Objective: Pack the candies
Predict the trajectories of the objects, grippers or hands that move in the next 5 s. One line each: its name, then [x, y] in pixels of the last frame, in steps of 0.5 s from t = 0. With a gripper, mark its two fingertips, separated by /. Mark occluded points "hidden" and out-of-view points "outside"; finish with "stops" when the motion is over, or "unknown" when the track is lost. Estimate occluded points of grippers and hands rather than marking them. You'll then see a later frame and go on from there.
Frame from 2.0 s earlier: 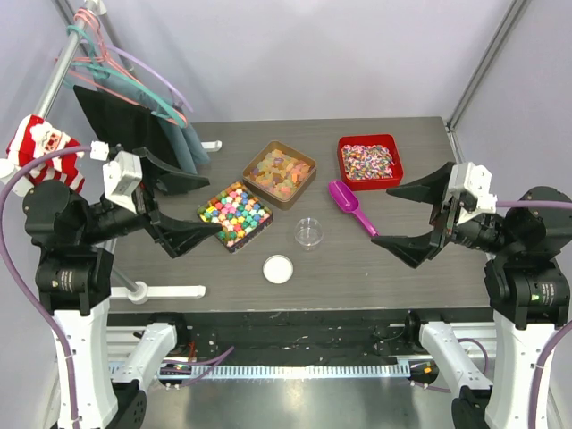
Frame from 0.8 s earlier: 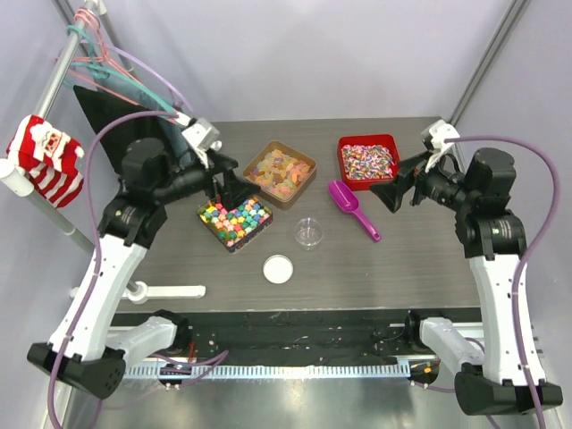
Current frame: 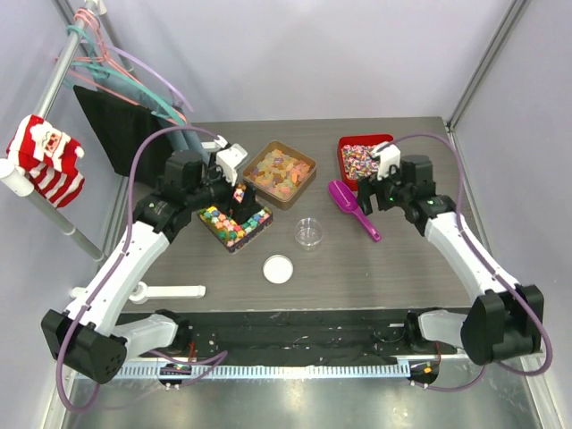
purple plastic scoop: [351, 206] [351, 206] [351, 206] [351, 206] [353, 206] [348, 205] [336, 191] [328, 198] [322, 202] [317, 206] [314, 208]
robot's left gripper: [240, 185]/[262, 207] [239, 186]/[261, 208] [242, 189]/[263, 211] [243, 189]/[264, 211] [244, 190]/[264, 211] [245, 191]/[266, 212] [248, 192]/[266, 211] [263, 193]/[274, 203] [277, 187]/[287, 195] [287, 196]/[297, 203] [293, 200]/[296, 203]
robot's right gripper: [357, 201]/[382, 188] [356, 214]/[375, 204] [353, 215]/[371, 205] [354, 219]/[368, 208] [353, 215]/[364, 206] [351, 213]/[356, 209] [348, 203]/[353, 197] [344, 207]/[348, 199] [336, 211]/[339, 203] [329, 213]/[333, 205] [324, 213]/[327, 205]

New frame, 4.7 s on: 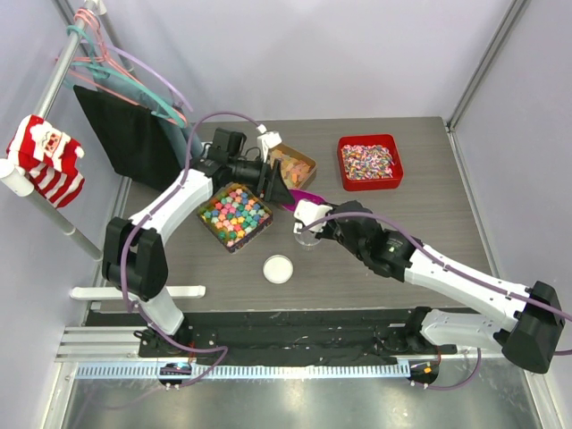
purple plastic scoop: [315, 207] [313, 208] [311, 210] [309, 215] [309, 215] [307, 213] [307, 211] [306, 206] [304, 202] [300, 205] [297, 207]
robot's left gripper: [289, 197]/[296, 202] [295, 202]/[295, 202] [295, 206]/[296, 207] [293, 210]/[293, 211] [293, 211]/[293, 212] [294, 209]/[294, 210] [291, 206]/[295, 213] [249, 176]/[264, 187] [215, 191]/[237, 206] [200, 197]/[218, 208] [206, 203]/[216, 209]
robot's right gripper: [327, 213]/[331, 205] [322, 212]/[325, 204] [321, 219]/[326, 205] [319, 225]/[324, 208] [318, 227]/[323, 213] [318, 222]/[322, 213] [316, 219]/[320, 211] [320, 219]/[323, 211] [313, 210]/[316, 201] [311, 213]/[313, 205] [306, 216]/[308, 208]

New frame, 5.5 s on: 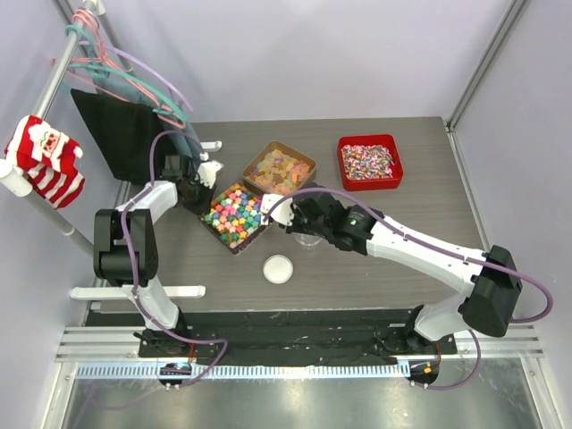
purple plastic scoop: hidden hidden hidden hidden [270, 204] [263, 206] [262, 208] [265, 206] hidden hidden [254, 231]
square tin of star candies: [236, 218] [239, 223] [240, 223] [243, 223] [244, 224] [244, 225] [243, 228] stops
robot's left gripper: [207, 210]/[210, 211] [205, 221]/[207, 222] [208, 223]/[210, 224] [214, 225]/[214, 225] [215, 223]/[215, 223] [215, 227]/[215, 227] stops
robot's right gripper: [300, 217]/[302, 209] [297, 219]/[299, 211] [289, 218]/[290, 211] [283, 210]/[282, 203] [281, 205]/[279, 199] [275, 207]/[270, 201] [273, 214]/[268, 208] [273, 217]/[269, 210] [262, 233]/[259, 227] stops

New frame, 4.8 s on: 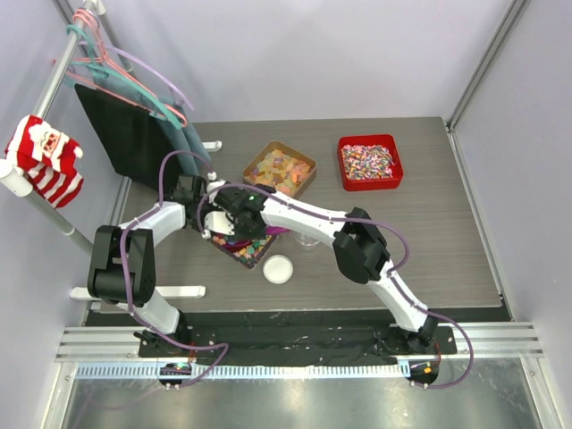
purple plastic scoop: [252, 236] [256, 222] [265, 224] [271, 206] [305, 209] [336, 212] [341, 217] [340, 222] hidden hidden hidden
scoopful of colourful star candies: hidden [235, 223] [243, 225] [251, 205] [285, 207] [314, 211] hidden hidden hidden [311, 236] [310, 239]
robot's right gripper: [258, 237]/[257, 230] [264, 227]/[264, 220] [276, 229]/[276, 222] [282, 212]/[282, 205] [314, 214]/[316, 207] [345, 217]/[347, 210] [357, 222]/[358, 214] [356, 224]/[355, 217] [355, 223]/[355, 215] [355, 222]/[353, 214] [358, 219]/[356, 211]

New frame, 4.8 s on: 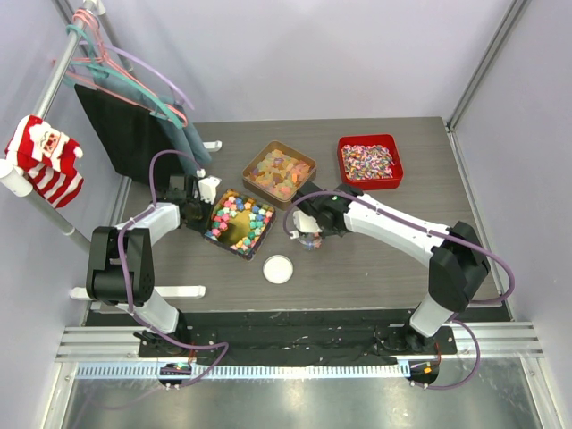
purple plastic scoop: hidden [344, 217] [334, 196] [306, 176] [295, 168] [290, 170] [288, 182] [289, 193] hidden hidden hidden
square tin of star candies: [240, 224] [239, 224] [239, 225] [238, 221] [251, 225] [252, 227] [243, 223] [233, 219] [235, 217] stops
robot's left gripper: [210, 227]/[210, 227] [209, 227]/[209, 227] [210, 227]/[210, 227] [207, 221]/[208, 221] [223, 226]/[223, 226] [228, 227]/[228, 227] [218, 224]/[218, 224] [207, 223]/[207, 224] [209, 219]/[209, 219] stops
robot's right gripper: [357, 220]/[356, 213] [357, 218]/[355, 210] [347, 196]/[345, 188] [318, 179]/[317, 172] [304, 177]/[304, 169] [303, 175]/[304, 167] [296, 190]/[295, 183] [298, 196]/[296, 189] [319, 188]/[319, 180] [308, 209]/[309, 202] [303, 211]/[304, 202]

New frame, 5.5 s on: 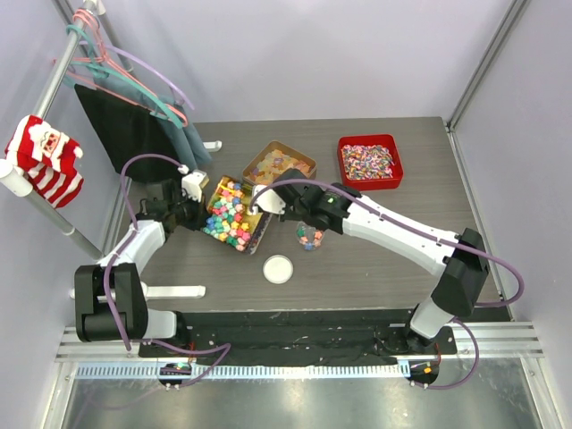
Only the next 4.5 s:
purple plastic scoop: hidden [293, 187] [283, 197] hidden hidden hidden hidden hidden [253, 226] [261, 220]
square tin of star candies: [237, 215] [235, 218] [236, 224] [236, 225] [235, 226] [234, 227] [232, 228] [232, 228] [234, 228] [237, 227]
robot's left gripper: [211, 218]/[211, 218] [208, 220]/[209, 220] [208, 226]/[208, 226] [208, 223]/[208, 223] [207, 225]/[207, 225] [205, 225]/[205, 225] [205, 225]/[205, 226] [204, 228]/[205, 228] [207, 225]/[207, 225] [208, 224]/[208, 225]
robot's right gripper: [307, 204]/[308, 196] [301, 187]/[303, 178] [275, 206]/[274, 198] [269, 215]/[267, 207] [264, 225]/[262, 218] [261, 231]/[259, 224] [253, 237]/[253, 229] [247, 244]/[247, 236] [259, 234]/[260, 227] [269, 229]/[271, 222]

